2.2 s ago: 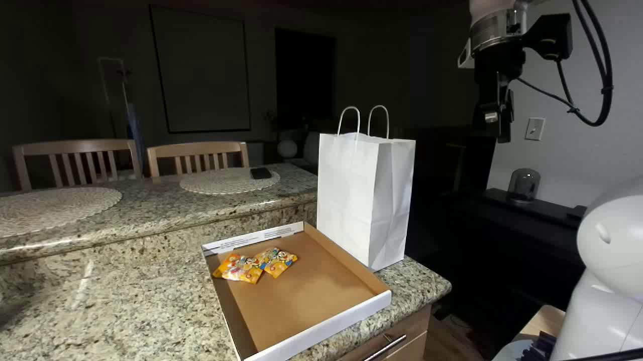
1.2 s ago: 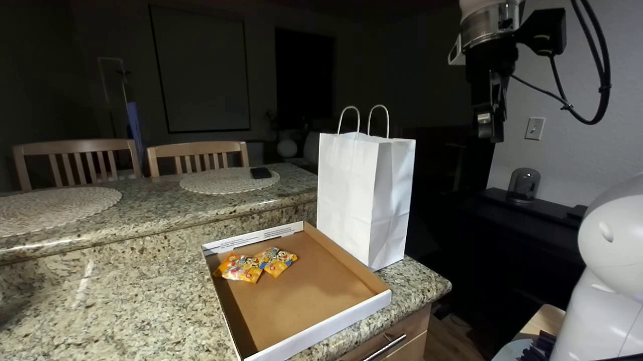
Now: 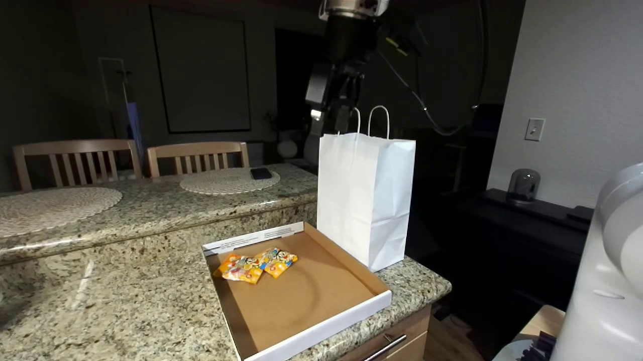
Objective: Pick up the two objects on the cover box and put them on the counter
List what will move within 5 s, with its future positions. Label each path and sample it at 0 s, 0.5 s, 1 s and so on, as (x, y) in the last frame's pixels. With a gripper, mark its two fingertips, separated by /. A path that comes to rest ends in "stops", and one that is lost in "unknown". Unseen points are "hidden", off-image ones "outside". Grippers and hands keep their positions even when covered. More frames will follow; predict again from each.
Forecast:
gripper: (340, 132)/(317, 136) (335, 140)/(311, 146) (306, 174)/(282, 187) (280, 213)/(252, 232) (266, 238)/(234, 252) (266, 239)/(233, 252) (252, 229)/(213, 237) (260, 236)/(224, 241) (253, 246)/(217, 249) (256, 249)/(222, 252) (248, 257)/(214, 261)

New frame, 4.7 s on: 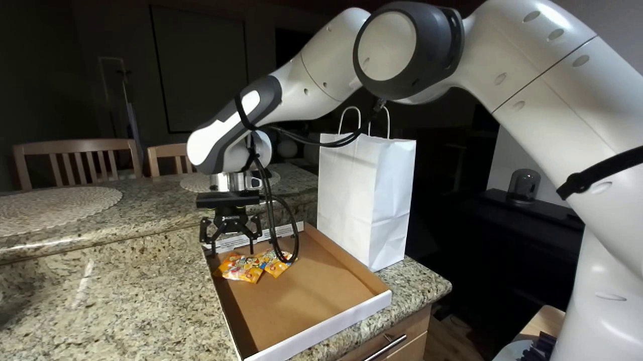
gripper: (251, 253)/(217, 257) (248, 257)/(215, 261) (243, 262)/(219, 265) (239, 262)/(230, 263) (241, 260)/(239, 260) (234, 257)/(232, 258) (228, 247)/(226, 247) (231, 242)/(230, 242) (250, 264)/(231, 265) (255, 267)/(219, 276) (264, 259)/(228, 269)

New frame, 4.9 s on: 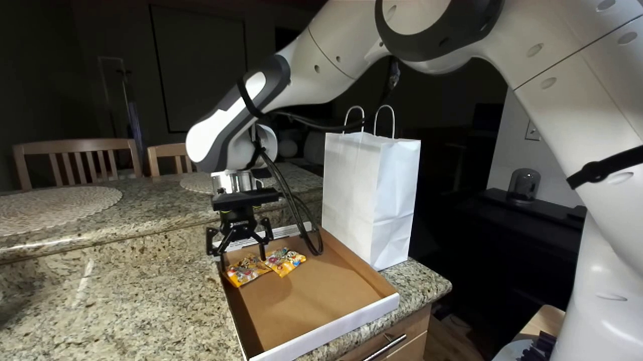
yellow snack packet: (245, 270) (246, 270) (248, 270) (255, 266) (259, 263) (260, 262) (260, 262) (259, 262) (261, 261) (264, 260) (267, 257)
yellow snack packet: (284, 262) (284, 262) (287, 261) (291, 259) (293, 259) (293, 260) (293, 260) (293, 260) (295, 259) (297, 258) (300, 256)
gripper: (263, 260)/(226, 270) (270, 259)/(235, 270) (273, 267)/(239, 279) (278, 263)/(246, 275) (288, 254)/(256, 263) (276, 257)/(243, 267) (268, 260)/(234, 272) (268, 265)/(246, 276) (268, 260)/(235, 277) (269, 253)/(239, 271) (273, 248)/(244, 265)

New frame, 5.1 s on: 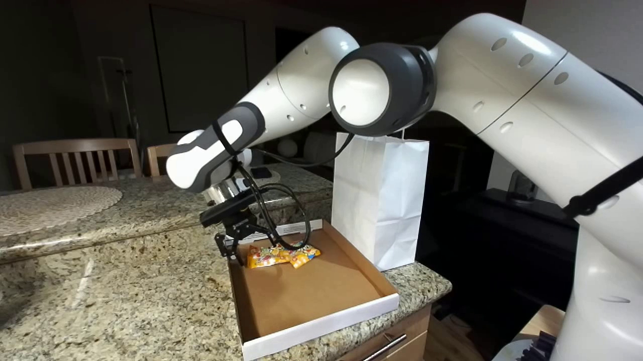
gripper: (274, 246)/(245, 263) (273, 240)/(244, 254) (281, 237)/(253, 248) (279, 245)/(250, 254) (275, 252)/(257, 257) (269, 254)/(265, 254) (275, 252)/(267, 254) (277, 249)/(254, 255) (273, 251)/(244, 257) (266, 258)/(252, 260) (265, 259)/(264, 259)

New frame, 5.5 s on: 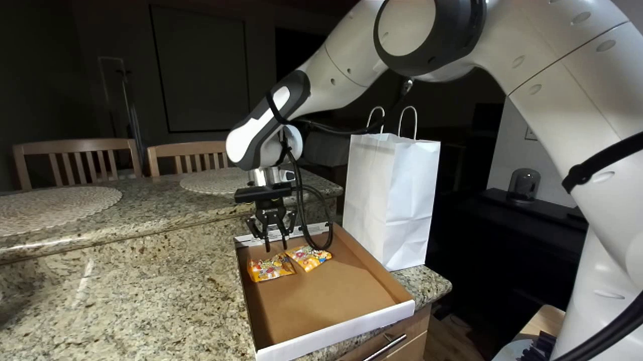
gripper: (286, 249)/(271, 251) (305, 256)/(275, 261) (314, 261)/(283, 264) (313, 260)/(282, 263) (314, 252)/(283, 254) (316, 254)/(284, 257) (302, 253)/(273, 251) (296, 250)/(275, 242) (306, 249)/(289, 244) (306, 248)/(290, 244) (294, 255)/(278, 244)

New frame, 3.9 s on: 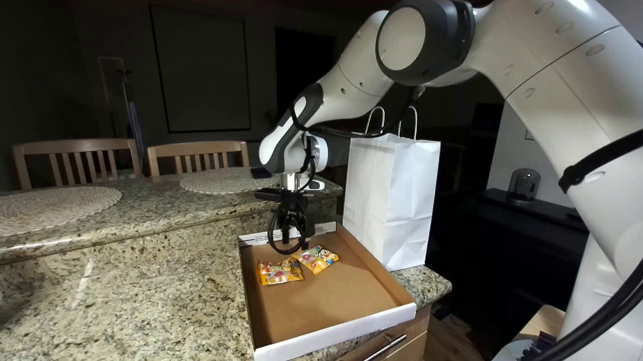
gripper: (305, 250)/(287, 244) (307, 248)/(291, 245) (295, 253)/(279, 244) (295, 256)/(279, 243) (302, 259)/(282, 247) (301, 250)/(281, 235) (318, 259)/(298, 243) (339, 257)/(321, 241) stops

